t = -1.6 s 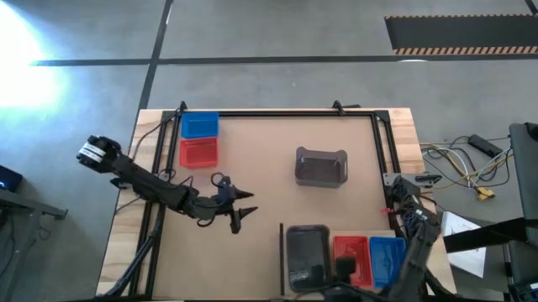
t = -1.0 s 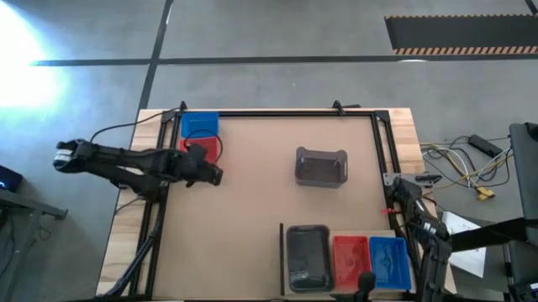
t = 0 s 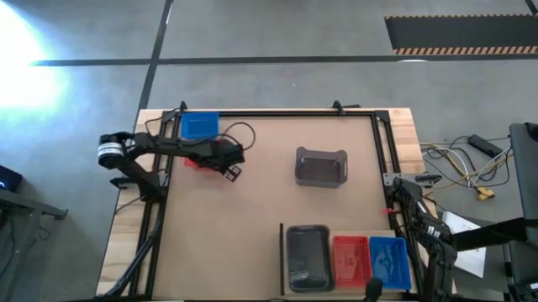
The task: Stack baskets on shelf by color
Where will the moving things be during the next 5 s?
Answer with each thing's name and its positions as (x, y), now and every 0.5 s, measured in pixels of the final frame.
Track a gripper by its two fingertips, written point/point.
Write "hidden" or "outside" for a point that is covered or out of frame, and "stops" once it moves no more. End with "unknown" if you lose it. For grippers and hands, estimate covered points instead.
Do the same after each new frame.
red plastic basket: (203, 156) (232, 166) (261, 175) (262, 176) (264, 177) (266, 176) (278, 171) (321, 206) (355, 248) (358, 258) (355, 258)
robot's left gripper: (223, 161)/(223, 162) (257, 188)/(257, 189) (266, 198)/(266, 199) (266, 200)/(266, 200) (265, 201)/(265, 202) (268, 198)/(268, 199) (266, 187)/(266, 200) (253, 194)/(255, 208) (261, 210)/(262, 223) (264, 213)/(266, 226) (264, 213)/(266, 226)
robot's right gripper: outside (330, 274)/(330, 271) (293, 224)/(292, 219) (277, 201)/(275, 191) (276, 194)/(274, 190) (280, 193)/(280, 193) (287, 189)/(287, 189) (329, 224)/(329, 224) (372, 276)/(372, 276) (370, 283)/(370, 283) (365, 284)/(365, 283)

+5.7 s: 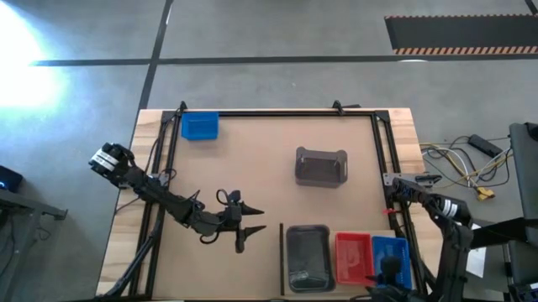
blue plastic basket: (200, 126) (200, 126) (200, 126) (200, 126) (199, 127) (198, 127) (215, 140) (257, 169) (285, 193) (293, 194) (315, 216)
robot's left gripper: (264, 213)/(266, 226) (264, 213)/(266, 226) (264, 214)/(266, 226) (254, 194)/(258, 204) (205, 130)/(212, 132) (215, 125)/(223, 127) (221, 142)/(221, 142) (256, 189)/(256, 189) (281, 215)/(281, 215) (288, 216)/(288, 216) (288, 215)/(288, 215)
robot's right gripper: (367, 288)/(367, 280) (348, 273)/(350, 266) (343, 283)/(343, 277) (346, 274)/(347, 269) (348, 282)/(348, 279) (348, 283)/(348, 280) (345, 283)/(345, 281) (334, 274)/(334, 272) (303, 249)/(303, 240) (293, 221)/(294, 212) (297, 214)/(297, 214)

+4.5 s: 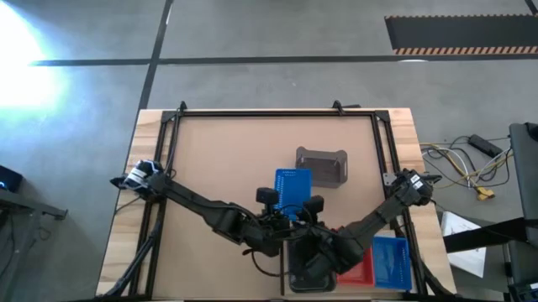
blue plastic basket: (293, 194) (315, 216) (338, 238) (366, 255) (392, 263) (392, 256) stops
robot's left gripper: (288, 216)/(288, 216) (288, 215)/(288, 215) (281, 214)/(282, 226) (275, 230)/(275, 243) stops
robot's right gripper: (293, 221)/(294, 212) (297, 214)/(297, 214) (320, 239)/(320, 239) (385, 293)/(385, 293) (405, 296)/(405, 296) (400, 286)/(400, 286) (394, 288)/(395, 279) (381, 270)/(381, 270) (402, 282)/(402, 282) (387, 275)/(388, 275) (383, 284)/(383, 284)

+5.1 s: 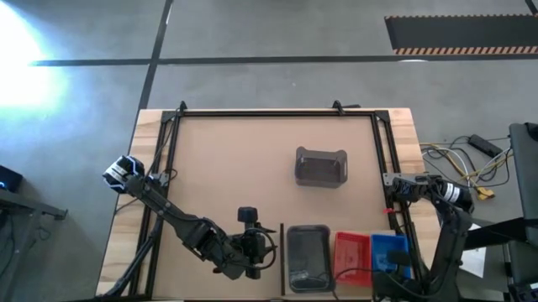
translucent gray basket: (321, 167) (321, 167) (321, 167) (321, 167) (321, 167) (321, 167) (321, 168) (321, 169) (322, 169) (321, 169) (307, 169)
robot's left gripper: (276, 232)/(277, 245) (276, 232)/(277, 245) (275, 233)/(276, 245) (274, 234)/(276, 246) (274, 236)/(275, 248) (263, 247)/(264, 260) (258, 247)/(259, 259) (259, 247)/(260, 259) (258, 246)/(259, 259) (258, 247)/(259, 259) (255, 252)/(255, 264)
robot's right gripper: (384, 285)/(384, 285) (359, 277)/(359, 277) (360, 278)/(360, 278) (371, 278)/(371, 278) (343, 246)/(343, 246) (335, 175)/(336, 173) (329, 181)/(331, 172) (326, 180)/(327, 180) (306, 169)/(306, 168) (303, 184)/(305, 177) (280, 171)/(280, 171)

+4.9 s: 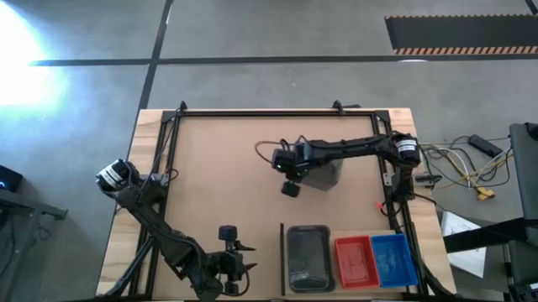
translucent gray basket: (316, 169) (269, 171) (252, 169) (250, 169) (250, 169) (251, 168) (261, 169) (273, 183) (271, 179) (269, 180) (267, 183)
robot's left gripper: (256, 251)/(257, 263) (251, 256)/(252, 268) (244, 259)/(245, 271) (251, 227)/(256, 238) (276, 177)/(281, 186) (272, 168)/(278, 177) (268, 189)/(268, 190) (270, 206)/(270, 206) (271, 203)/(271, 203) (268, 207)/(268, 207) (266, 205)/(267, 213)
robot's right gripper: (289, 174)/(289, 174) (242, 168)/(242, 168) (230, 171)/(232, 163) (297, 217)/(298, 209) (348, 262)/(349, 257) (352, 270)/(352, 267) (351, 281)/(351, 277) (352, 284)/(352, 281) (352, 289)/(352, 286) stops

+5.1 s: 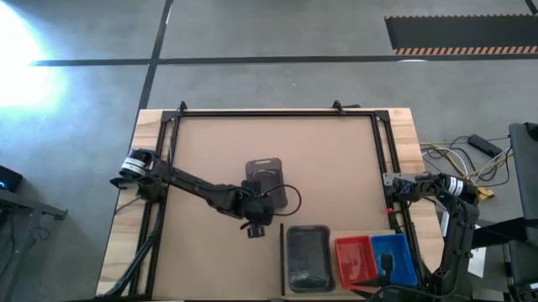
translucent gray basket: (266, 184) (263, 181) (269, 180) (293, 199) (306, 234) (312, 253) (310, 250) (309, 251) (310, 252) (313, 256) (313, 257)
robot's left gripper: (265, 204)/(266, 215) (259, 208)/(259, 209) (260, 206)/(260, 206) (291, 241)/(291, 241) (297, 285)/(297, 285) (300, 283)/(300, 283) (299, 279)/(299, 282) (304, 277)/(301, 293) (281, 253)/(282, 269) (272, 250)/(274, 264) (271, 250)/(273, 263)
robot's right gripper: (352, 290)/(352, 286) (352, 290)/(352, 286) (352, 290)/(352, 286) (352, 290)/(352, 286) (352, 290)/(352, 286) (352, 290)/(352, 286) (352, 290)/(352, 286) (345, 283)/(345, 280) (328, 267)/(328, 264) (328, 289)/(328, 285) (306, 275)/(306, 272)

